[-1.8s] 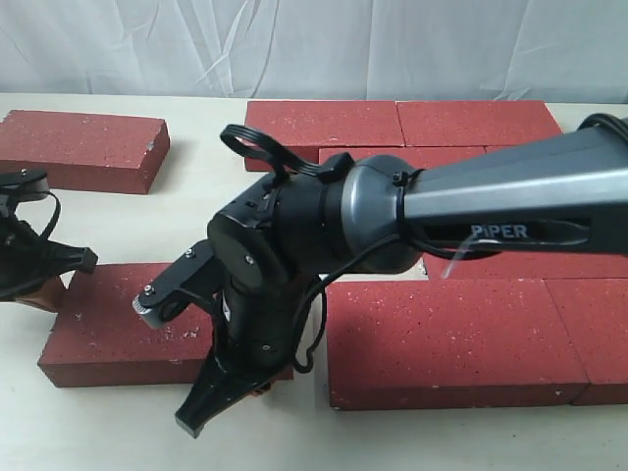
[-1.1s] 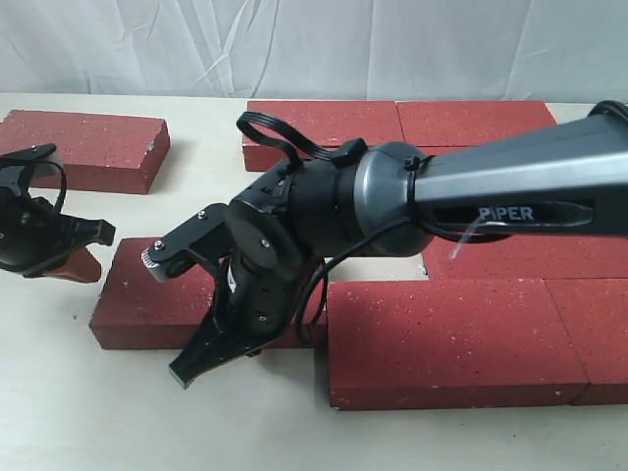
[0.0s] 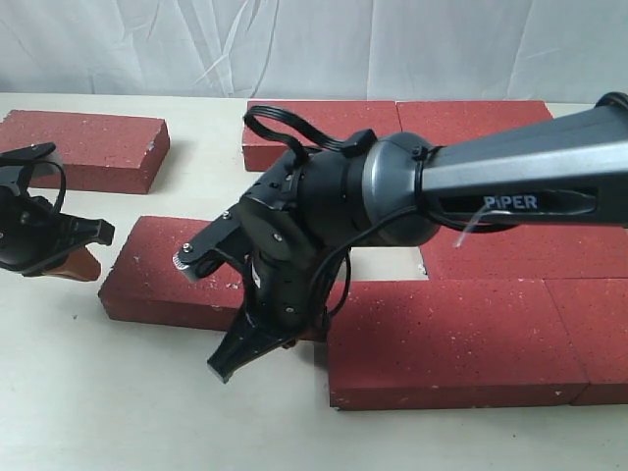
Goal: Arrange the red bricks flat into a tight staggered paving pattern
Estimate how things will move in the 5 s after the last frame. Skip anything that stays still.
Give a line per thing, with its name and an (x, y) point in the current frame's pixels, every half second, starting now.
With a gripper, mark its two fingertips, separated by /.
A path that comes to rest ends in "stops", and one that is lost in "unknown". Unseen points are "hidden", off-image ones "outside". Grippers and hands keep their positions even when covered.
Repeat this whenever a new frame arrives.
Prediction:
red brick: (225, 276) (223, 263) (222, 259) (222, 258) stops
robot's left gripper: (95, 274)/(96, 274) (95, 274)/(96, 274) (94, 270)/(95, 270) (97, 261)/(97, 261) (99, 252)/(99, 252) (97, 249)/(98, 249) (115, 259)/(115, 259) (116, 260)/(116, 260) (116, 260)/(116, 260) (116, 258)/(117, 258) (121, 263)/(122, 263)
robot's right gripper: (276, 344)/(276, 344) (291, 318)/(291, 318) (283, 318)/(283, 318) (310, 240)/(310, 240) (319, 249)/(319, 249) (293, 302)/(293, 302) (285, 322)/(285, 322) (297, 318)/(297, 318) (298, 306)/(298, 306) (296, 255)/(296, 255) (319, 232)/(319, 232)

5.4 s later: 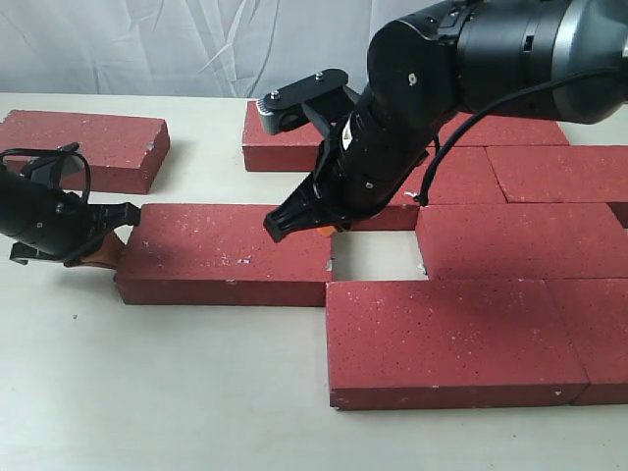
red brick: (228, 254) (241, 254) (255, 254) (265, 255) (265, 255) (265, 255) (265, 255) (265, 255) (265, 255) (275, 254) (291, 254)
robot's left gripper: (132, 265)/(132, 265) (142, 261)/(143, 260) (160, 264)/(160, 263) (145, 264)/(145, 264) (143, 256)/(143, 256) (133, 232)/(134, 232) (132, 236)/(132, 236) (134, 244)/(134, 244) (149, 255)/(149, 255) (173, 263)/(174, 263) (190, 257)/(190, 257)
robot's right gripper: (322, 231)/(322, 231) (322, 231)/(322, 231) (322, 231)/(322, 231) (321, 230)/(321, 230) (322, 230)/(322, 230) (322, 230)/(322, 230) (375, 212)/(375, 212) (411, 202)/(411, 202) (400, 201)/(400, 201) stops

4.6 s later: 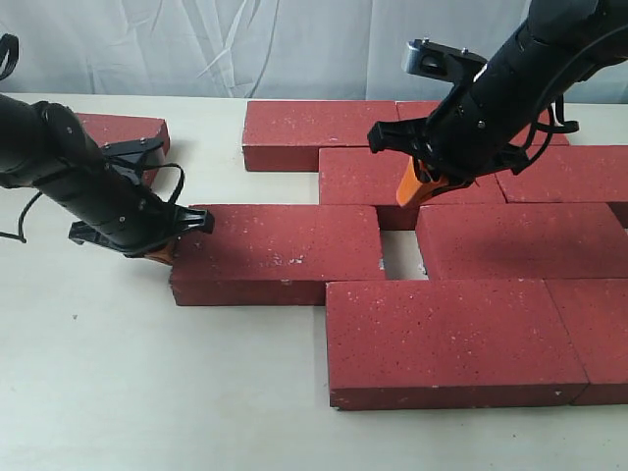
red brick: (279, 254) (295, 254) (308, 253) (313, 253) (317, 254) (324, 255) stops
robot's left gripper: (180, 260)/(181, 260) (193, 257)/(193, 257) (207, 256)/(207, 256) (208, 258)/(209, 258) (201, 260)/(202, 260) (231, 261)/(231, 261) (178, 237)/(179, 236) (104, 154)/(105, 154) (66, 96)/(66, 96) (48, 107)/(49, 107) (52, 126)/(53, 126)

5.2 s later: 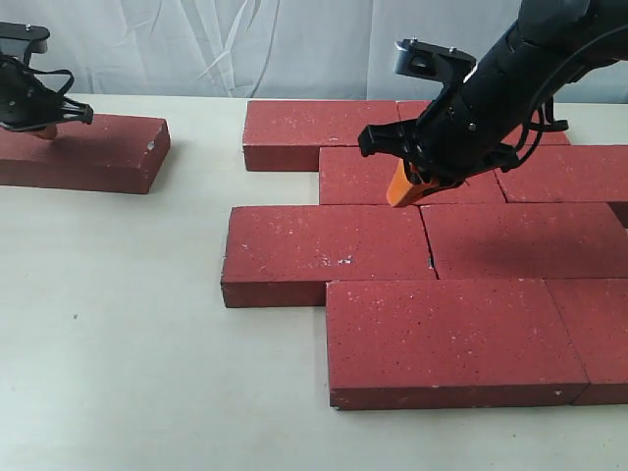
red brick: (77, 151) (78, 157) (93, 171) (114, 183) (150, 186) stops
robot's left gripper: (56, 135)/(56, 135) (57, 152)/(57, 152) (71, 170)/(72, 170) (97, 179)/(97, 179) (138, 180)/(139, 179) (102, 127)/(102, 127) (28, 142)/(28, 142) (24, 156)/(24, 156) (25, 156)/(26, 156) (53, 176)/(53, 176) (52, 176)/(52, 176)

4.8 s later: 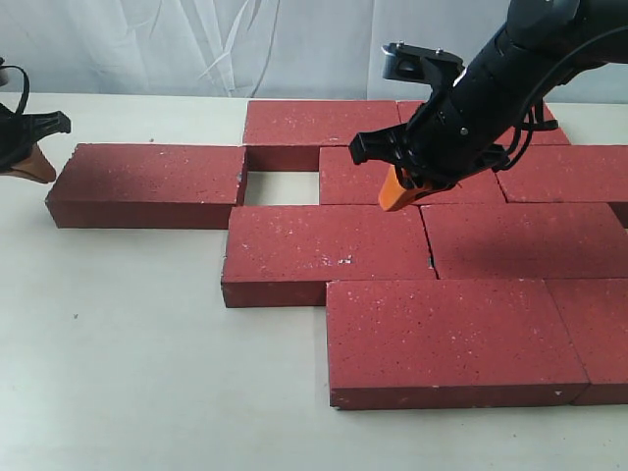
red brick: (150, 186) (150, 186) (155, 186) (186, 187) (220, 188) (229, 187) stops
robot's left gripper: (55, 177)/(55, 176) (51, 175)/(51, 175) (58, 178)/(59, 178) (97, 190)/(98, 190) (131, 193)/(131, 193) (143, 191)/(143, 191) (108, 201)/(108, 201) (84, 188)/(84, 188) (38, 188)/(38, 188) outside outside
robot's right gripper: (383, 205)/(383, 205) (383, 205)/(383, 205) (383, 205)/(383, 205) (383, 204)/(383, 204) (383, 203)/(383, 203) (382, 201)/(382, 201) (381, 201)/(381, 201) (381, 201)/(381, 201) (384, 204)/(384, 204) (409, 197)/(409, 197) (457, 157)/(457, 157)

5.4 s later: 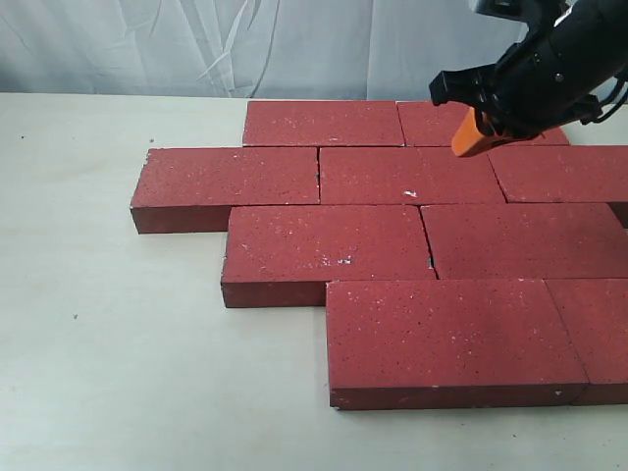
robot's right gripper: (457, 150)/(457, 150) (456, 126)/(456, 126) (457, 105)/(457, 105) (457, 105)/(457, 105) (457, 105)/(457, 105) (457, 104)/(457, 104) (457, 104)/(457, 104) (457, 104)/(457, 104) (458, 93)/(458, 93) (463, 62)/(463, 62) (503, 97)/(503, 97)

